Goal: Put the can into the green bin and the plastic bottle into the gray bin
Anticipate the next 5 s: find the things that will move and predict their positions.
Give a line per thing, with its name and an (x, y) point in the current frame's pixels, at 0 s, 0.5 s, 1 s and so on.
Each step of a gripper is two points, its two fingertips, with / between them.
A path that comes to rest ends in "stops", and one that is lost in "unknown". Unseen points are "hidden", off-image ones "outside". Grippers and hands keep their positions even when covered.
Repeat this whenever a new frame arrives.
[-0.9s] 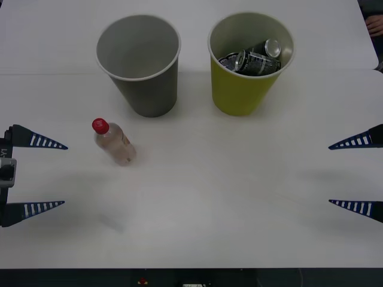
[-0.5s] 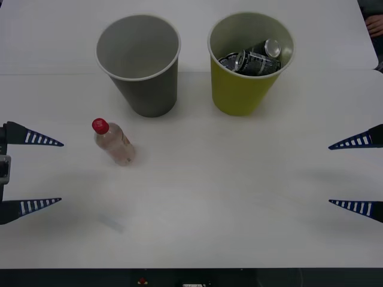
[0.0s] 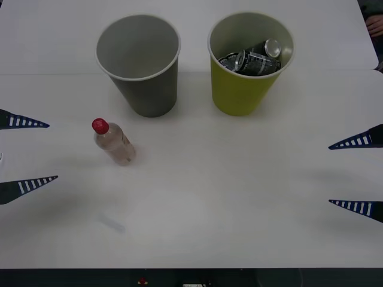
plastic bottle with red cap: (115, 143) (115, 143) (115, 143) (115, 143) (115, 143) (115, 143) (115, 143) (115, 143) (114, 143) (110, 142) (91, 133)
robot's left gripper: (52, 175)/(43, 129) (54, 167)/(35, 131) (56, 169)/(36, 139) (67, 174)/(49, 145) (82, 171)/(65, 142) (102, 169)/(86, 140) (122, 165)/(106, 134) (132, 159)/(114, 129) (127, 148)/(120, 137) (125, 146)/(121, 140) (103, 139)/(100, 132)

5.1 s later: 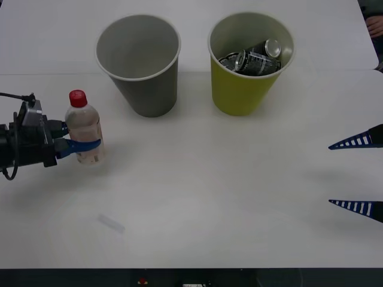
plastic bottle with red cap: (85, 130) (68, 110) (62, 76) (83, 35) (116, 21) (133, 14) (134, 24) (137, 72) (138, 77) stops
robot's left gripper: (97, 136)/(94, 130) (80, 119)/(77, 113) (76, 87)/(72, 83) (96, 47)/(90, 43) (123, 28)/(116, 23) (138, 19)/(130, 14) (144, 24)/(125, 9) (138, 30)/(110, 6) (106, 55)/(88, 25) (78, 96)/(68, 56) (73, 136)/(67, 90)

